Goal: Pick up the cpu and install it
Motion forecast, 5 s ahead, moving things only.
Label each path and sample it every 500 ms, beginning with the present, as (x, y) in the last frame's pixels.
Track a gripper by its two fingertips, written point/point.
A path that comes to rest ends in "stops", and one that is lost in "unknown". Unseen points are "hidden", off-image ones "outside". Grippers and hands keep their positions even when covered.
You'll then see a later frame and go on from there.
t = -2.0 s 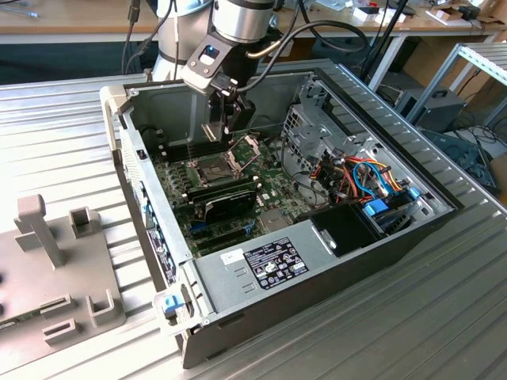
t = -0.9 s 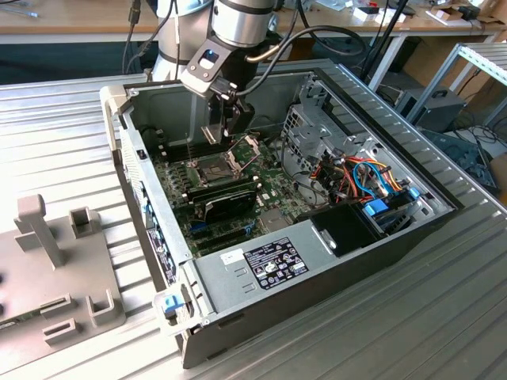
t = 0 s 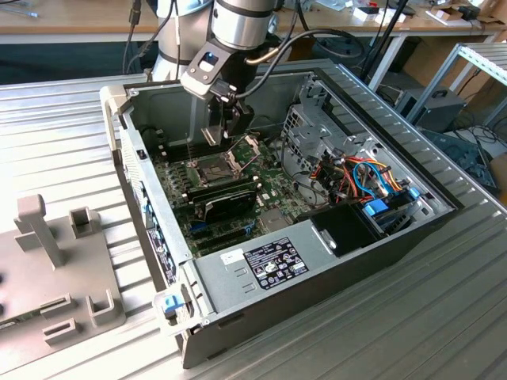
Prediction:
square CPU chip: (216, 135) (216, 139) (216, 142) (217, 144) (217, 146) (217, 147) (217, 149) (216, 152) (216, 156) (216, 158) (216, 161)
gripper: (225, 142)/(215, 126) (224, 146)/(214, 130) (225, 149)/(215, 133) (225, 151)/(215, 135) (226, 152)/(215, 137) (226, 152)/(215, 137) (225, 154)/(215, 138) (224, 158)/(215, 142) (224, 162)/(214, 146) (223, 167)/(214, 151) (222, 168)/(214, 152)

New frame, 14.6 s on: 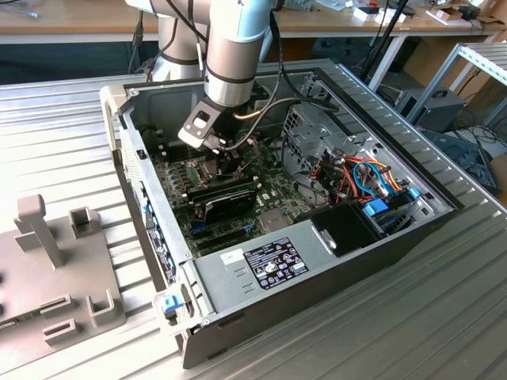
gripper: (221, 175)/(212, 160) (221, 176)/(212, 160) (221, 176)/(212, 160) (221, 177)/(211, 159) (222, 177)/(211, 158) (222, 176)/(211, 157) (223, 174)/(211, 154) (223, 172)/(212, 152) (224, 169)/(212, 149) (224, 165)/(212, 145) (225, 163)/(213, 143)

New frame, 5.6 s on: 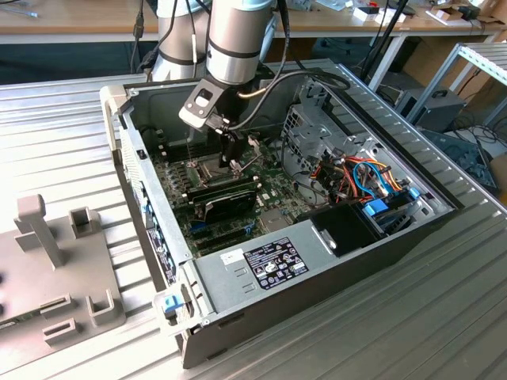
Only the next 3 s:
gripper: (225, 164)/(213, 143) (224, 163)/(213, 145) (221, 159)/(216, 151) (218, 155)/(218, 155) stops

